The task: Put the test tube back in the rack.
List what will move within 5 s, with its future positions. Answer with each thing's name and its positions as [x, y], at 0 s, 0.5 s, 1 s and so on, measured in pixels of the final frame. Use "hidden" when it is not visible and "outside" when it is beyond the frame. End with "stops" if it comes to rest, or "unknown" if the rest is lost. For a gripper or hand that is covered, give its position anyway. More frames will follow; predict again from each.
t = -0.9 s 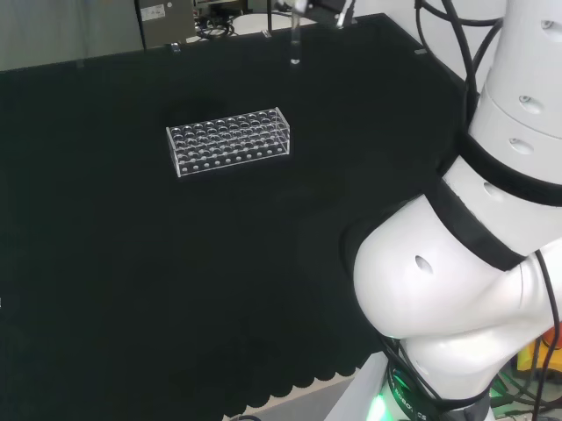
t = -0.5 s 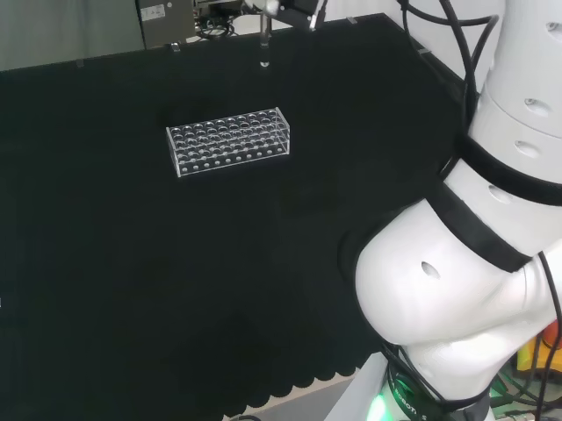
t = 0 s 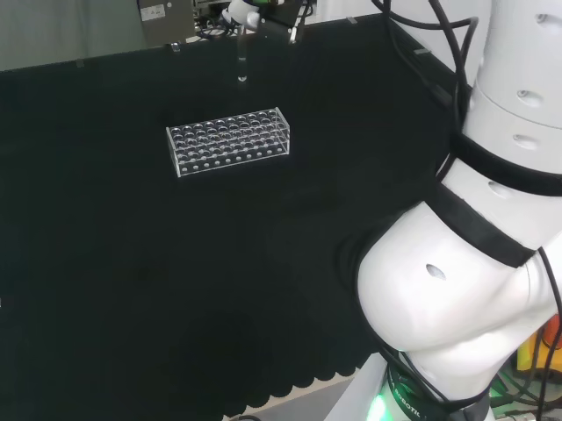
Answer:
clear glass test tube: [241, 53] [249, 73] [251, 82] [254, 90] [256, 94] [254, 98] [255, 98] [255, 99] [255, 105] [255, 109] [255, 112]
robot's hand: [227, 18] [234, 41] [237, 56] [240, 65] [241, 68] [239, 73] [240, 72] [241, 73] [242, 81] [241, 85] [241, 89]

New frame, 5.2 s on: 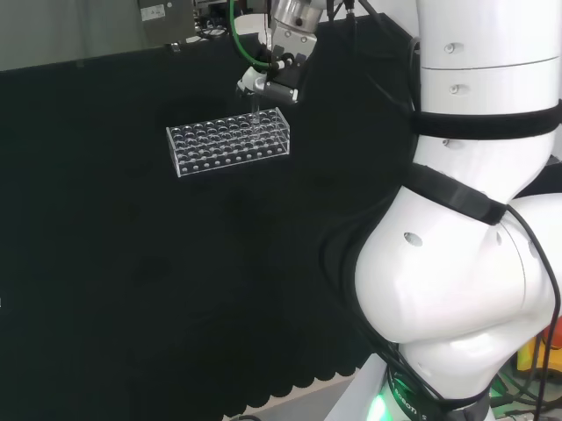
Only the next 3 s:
robot's hand: [242, 92] [245, 97] [241, 108] [240, 107] [239, 98] [241, 70] [241, 18]

